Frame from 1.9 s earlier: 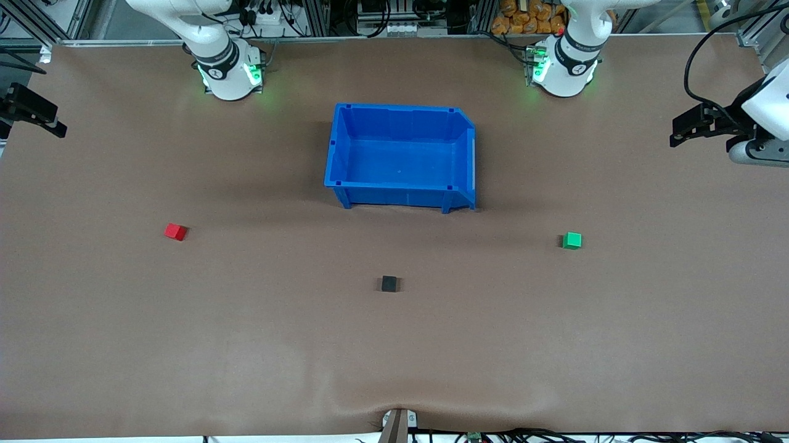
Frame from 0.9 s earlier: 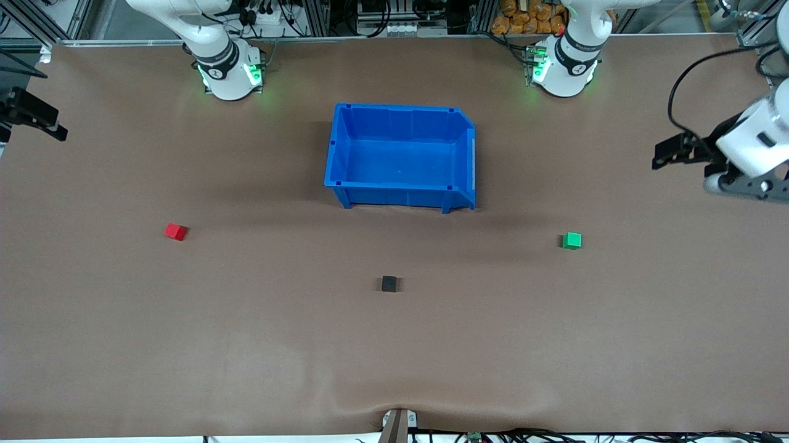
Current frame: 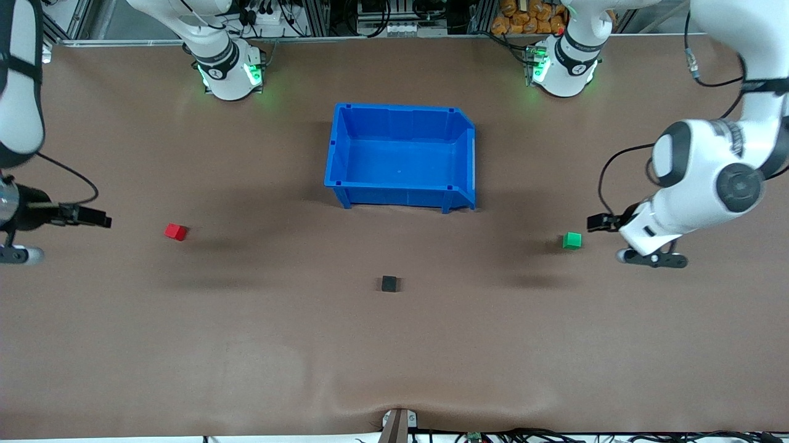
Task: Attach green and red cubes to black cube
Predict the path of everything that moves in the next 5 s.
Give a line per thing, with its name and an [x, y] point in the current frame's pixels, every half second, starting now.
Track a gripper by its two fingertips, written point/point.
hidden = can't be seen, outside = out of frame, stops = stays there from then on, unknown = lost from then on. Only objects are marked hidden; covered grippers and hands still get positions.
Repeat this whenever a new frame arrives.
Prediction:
red cube: [176, 231] [176, 231] [176, 231] [176, 231] [180, 231] [238, 256] [298, 280] [341, 288] [364, 283] [376, 282] [377, 283]
green cube: [572, 240] [572, 240] [572, 240] [572, 240] [573, 245] [563, 253] [538, 263] [485, 275] [449, 284] [436, 283] [426, 273]
robot's left gripper: [592, 232]/[629, 236] [565, 240]/[597, 242] [559, 243]/[591, 245] [559, 244]/[588, 246] [569, 253]/[582, 254] [570, 262]/[583, 260] [543, 274]/[554, 266] [487, 283]/[491, 271] [454, 292]/[452, 279] [442, 290]/[440, 276] [433, 277]/[433, 264]
robot's right gripper: [67, 223]/[109, 224] [122, 246]/[153, 250] [142, 243]/[171, 248] [155, 234]/[176, 239] [168, 233]/[179, 238] [226, 245]/[234, 256] [296, 280]/[298, 294] [339, 282]/[339, 296] [364, 276]/[363, 289] [375, 274]/[373, 288] [364, 274]/[359, 307]

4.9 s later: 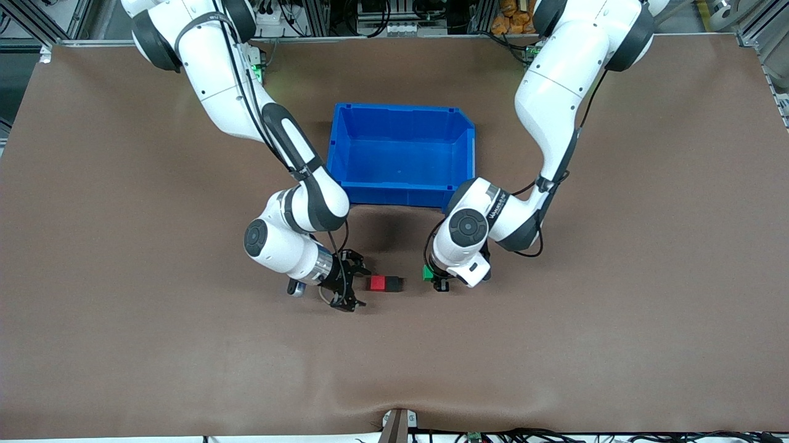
green cube: [429, 272] [415, 277] [413, 281] [411, 283] [409, 285] stops
robot's left gripper: [436, 278]/[436, 264] [422, 282]/[422, 269] [420, 286]/[419, 273] [419, 292]/[418, 279] [414, 294]/[414, 281] [412, 294]/[412, 281] [406, 294]/[406, 271] [416, 304]/[418, 273] [459, 317]/[467, 282] [548, 322]/[565, 285] [605, 270]/[633, 240]
robot's right gripper: [368, 275]/[364, 303] [319, 253]/[326, 287] [207, 255]/[223, 288] [102, 253]/[128, 276] [17, 184]/[63, 187] [29, 157]/[76, 157] outside/[37, 153] [6, 150]/[58, 154] [12, 140]/[62, 143] stops

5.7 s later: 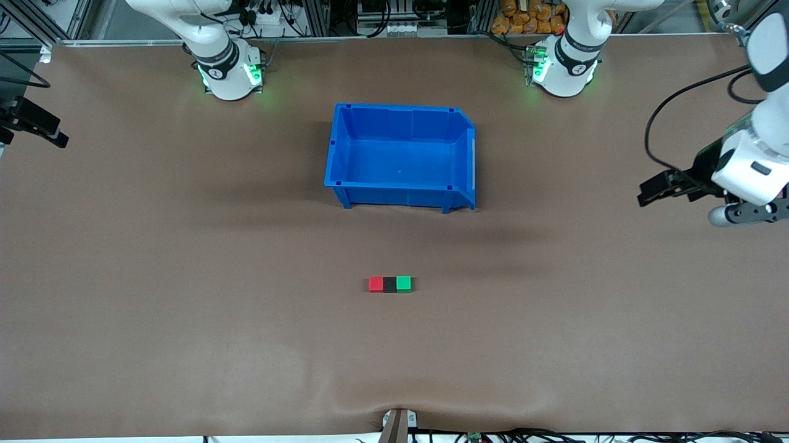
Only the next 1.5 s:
robot's left gripper: [645, 206]/[691, 200] [671, 169]/[724, 171] [656, 162]/[709, 167] [656, 157]/[709, 162]

